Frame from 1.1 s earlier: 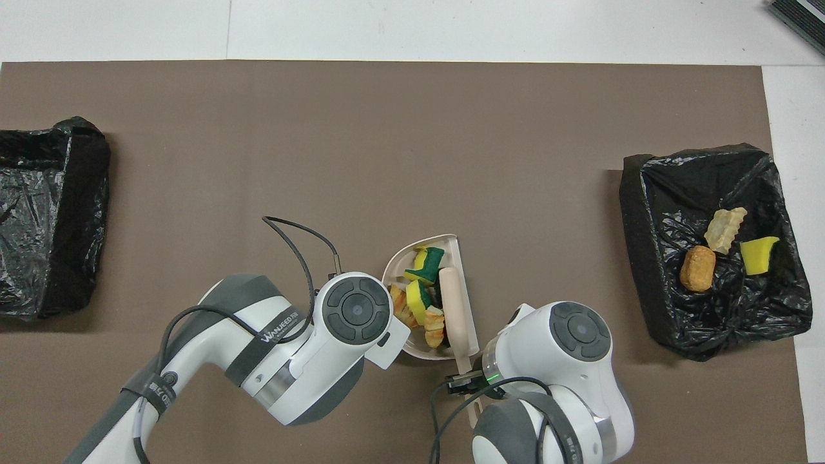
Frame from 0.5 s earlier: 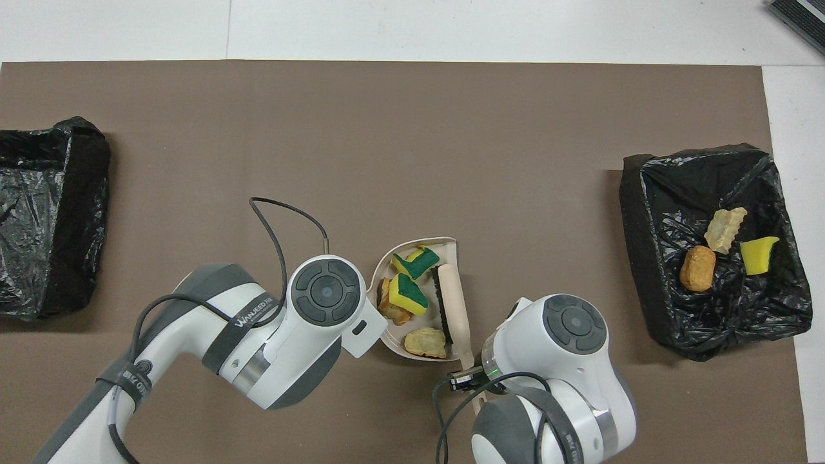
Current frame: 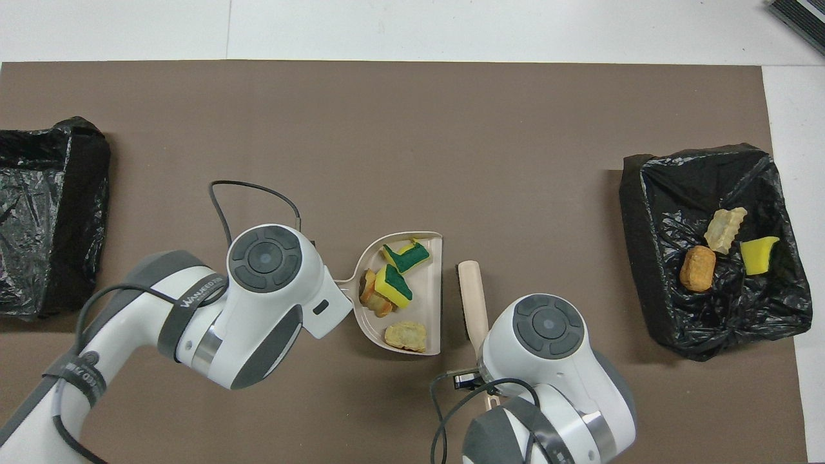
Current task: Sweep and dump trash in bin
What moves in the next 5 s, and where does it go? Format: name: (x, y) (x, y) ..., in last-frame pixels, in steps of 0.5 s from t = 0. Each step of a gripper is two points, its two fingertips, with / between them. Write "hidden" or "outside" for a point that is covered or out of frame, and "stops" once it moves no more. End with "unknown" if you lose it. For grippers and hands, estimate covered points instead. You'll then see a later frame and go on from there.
beige dustpan: (393, 291) (302, 272) (162, 254) (51, 233) hidden hidden hidden (39, 170) (176, 156) (317, 161) (356, 181)
beige hand brush: (481, 342) (443, 362) (380, 380) (347, 389) stops
yellow-green sponge piece: (406, 255) (329, 234) (195, 213) (69, 192) (5, 186) (5, 196) (14, 190) hidden hidden (17, 187) (17, 187)
yellow-green sponge piece: (393, 286) (305, 265) (166, 248) (49, 236) hidden (17, 241) (29, 238) (33, 237) hidden hidden (33, 237)
golden bread piece: (375, 294) (285, 274) (149, 256) hidden hidden (1, 256) (8, 238) (10, 232) hidden hidden (10, 232)
pale yellow food scrap: (406, 335) (315, 320) (182, 305) (61, 286) hidden (8, 291) (8, 291) (8, 291) (8, 291) hidden (8, 291)
robot's left gripper: (311, 296)/(312, 279) (216, 268)/(219, 249) (63, 251)/(67, 230) outside outside outside outside outside (89, 188)/(76, 167) (294, 219)/(275, 213) (365, 241)/(348, 242)
robot's right gripper: (493, 382)/(479, 384) (460, 403)/(445, 404) (380, 431)/(365, 431) (353, 424)/(339, 424) (356, 428)/(336, 429) (392, 381)/(338, 385) (486, 294)/(429, 298) (628, 218)/(570, 226) (741, 210)/(677, 209) (772, 227)/(706, 221) (768, 227)/(701, 222)

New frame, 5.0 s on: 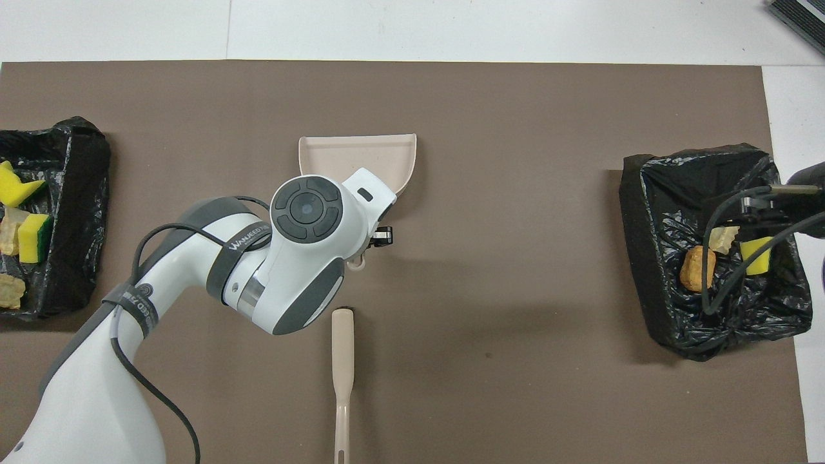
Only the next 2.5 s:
robot's left gripper: (366, 242)/(349, 243) (372, 240)/(334, 243) (303, 200)/(246, 195) (131, 216)/(56, 204) (63, 237)/outside (54, 230)/outside

